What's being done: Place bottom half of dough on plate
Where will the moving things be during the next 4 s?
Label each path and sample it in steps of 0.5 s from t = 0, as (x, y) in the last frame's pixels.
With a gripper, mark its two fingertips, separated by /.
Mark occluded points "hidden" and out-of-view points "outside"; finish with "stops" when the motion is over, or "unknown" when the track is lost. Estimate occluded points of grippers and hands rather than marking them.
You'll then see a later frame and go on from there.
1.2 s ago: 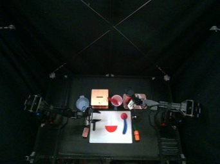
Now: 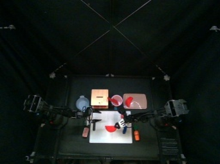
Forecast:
red semicircular dough piece: (111, 128) (111, 129) (109, 129) (110, 128) (116, 122) (123, 115) (130, 109) (134, 107) (139, 105)
right gripper: (114, 126)/(116, 128) (111, 128)/(113, 131) (110, 128)/(112, 131) (112, 127)/(114, 129) (118, 120)/(119, 122) (124, 113)/(125, 115) (129, 107)/(131, 109) (134, 105)/(135, 107) (138, 102)/(140, 105)

